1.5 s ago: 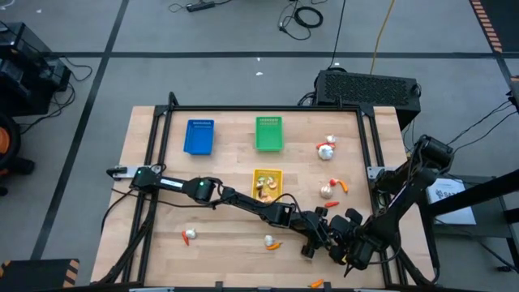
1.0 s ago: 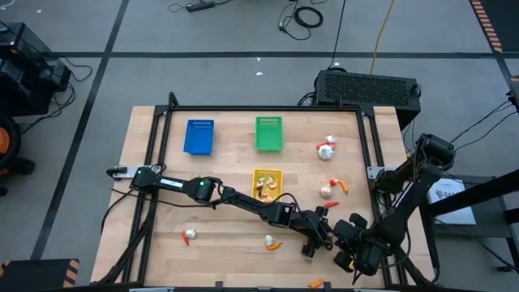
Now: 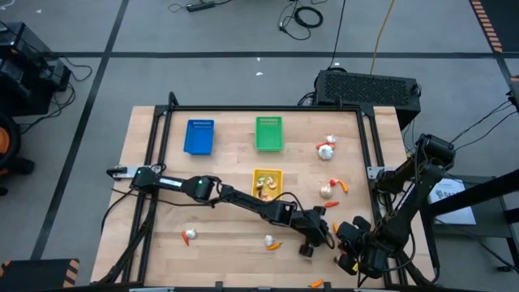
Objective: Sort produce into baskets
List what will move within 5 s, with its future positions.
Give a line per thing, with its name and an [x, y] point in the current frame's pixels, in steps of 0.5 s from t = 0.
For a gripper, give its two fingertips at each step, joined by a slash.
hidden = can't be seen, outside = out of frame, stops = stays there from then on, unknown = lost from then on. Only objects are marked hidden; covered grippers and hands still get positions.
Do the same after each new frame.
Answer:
robot's left gripper: [330, 238]/[328, 243] [307, 222]/[305, 228] [269, 194]/[268, 199] [270, 181]/[269, 186] [274, 177]/[274, 185] [300, 172]/[301, 179] [331, 167]/[334, 176] [332, 167]/[335, 177] [333, 172]/[336, 182] [336, 175]/[337, 185] [334, 177]/[335, 188]

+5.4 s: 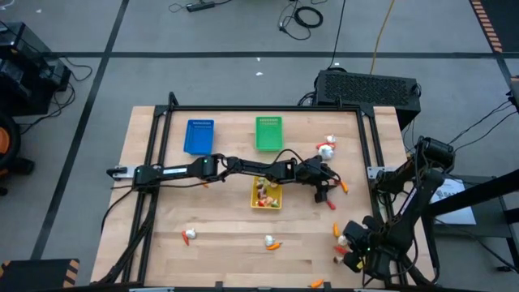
robot's right gripper: [348, 243]/[348, 243] [354, 196]/[354, 196] [349, 184]/[349, 184] [348, 180]/[348, 180] [346, 180]/[346, 180] [342, 179]/[342, 179] [339, 181]/[339, 181] [337, 180]/[337, 180] [337, 180]/[337, 180] [337, 180]/[337, 180] [342, 177]/[342, 177]

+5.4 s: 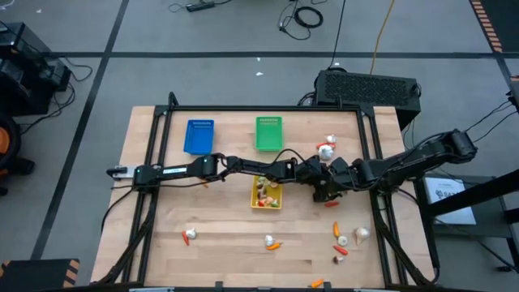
robot's left gripper: [331, 175]/[333, 185] [331, 175]/[333, 185] [331, 176]/[332, 182] [329, 179]/[330, 183] [314, 170]/[314, 175] [269, 169]/[268, 174] [266, 172]/[266, 178] [266, 182]/[266, 187] [268, 187]/[268, 192] [270, 181]/[269, 189] [266, 172]/[266, 183]
robot's right gripper: [335, 178]/[335, 178] [335, 179]/[335, 179] [335, 180]/[335, 180] [338, 182]/[338, 182] [337, 186]/[337, 186] [335, 187]/[335, 187] [333, 185]/[333, 185] [333, 185]/[333, 185] [329, 152]/[329, 152] [333, 120]/[333, 120] [333, 123]/[335, 122]

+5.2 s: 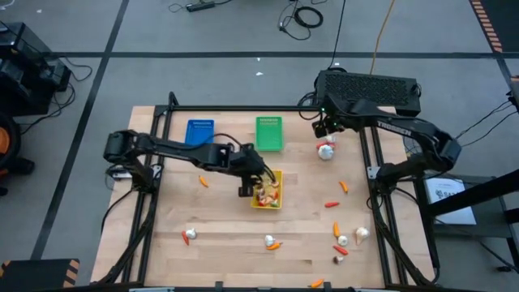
small red mushroom: [332, 146] [332, 146] hidden hidden hidden hidden hidden hidden hidden [267, 192] [267, 192]
robot's left gripper: [260, 168]/[260, 178] [259, 167]/[259, 178] [258, 170]/[258, 181] [257, 172]/[256, 182] [256, 174]/[255, 184] [253, 179]/[251, 189] [237, 176]/[236, 187] [237, 184]/[236, 194] [237, 185]/[235, 196] [237, 185]/[235, 196] [238, 178]/[236, 189]
robot's right gripper: [330, 126]/[335, 124] [327, 139]/[337, 136] [328, 146]/[338, 145] [328, 148]/[337, 147] [331, 147]/[333, 147] [313, 138]/[315, 138] [277, 172]/[279, 171] [264, 186]/[266, 182] [266, 187]/[269, 182] [278, 200]/[281, 195] [312, 235]/[317, 231]

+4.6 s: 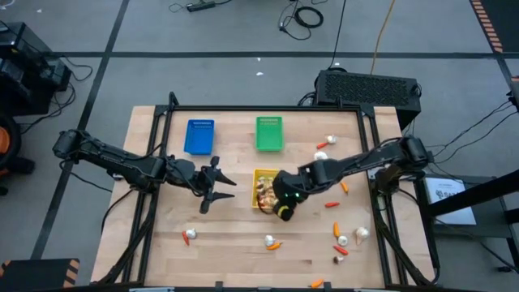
robot's left gripper: [237, 185]/[235, 196] [238, 176]/[237, 187] stops
robot's right gripper: [284, 206]/[287, 201] [315, 241]/[321, 236] [329, 257]/[334, 252] [332, 264]/[342, 257] [334, 263]/[343, 257] [336, 261]/[341, 258] [323, 252]/[326, 249] [270, 209]/[272, 205] [267, 187]/[269, 183] stops

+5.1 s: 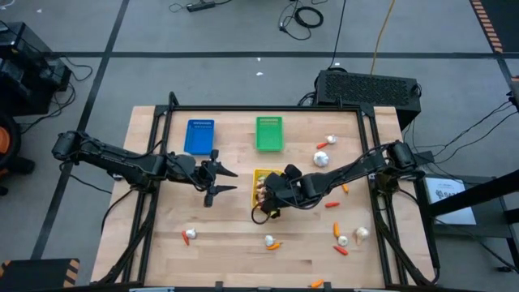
orange chili pepper: [274, 246] [274, 246] [274, 246] [274, 246] [274, 246] [286, 251] [297, 255] [302, 256] stops
robot's left gripper: [238, 177]/[237, 187] [244, 196]/[241, 206] [269, 236]/[265, 247] [275, 236]/[271, 248] [274, 234]/[269, 251] [274, 232]/[270, 249] [273, 233]/[269, 248] [272, 237]/[269, 246] [265, 221]/[263, 229] [218, 150]/[220, 157] [194, 130]/[200, 133]
robot's right gripper: [267, 193]/[273, 184] [277, 231]/[282, 220] [288, 245]/[292, 233] [296, 248]/[301, 236] stops

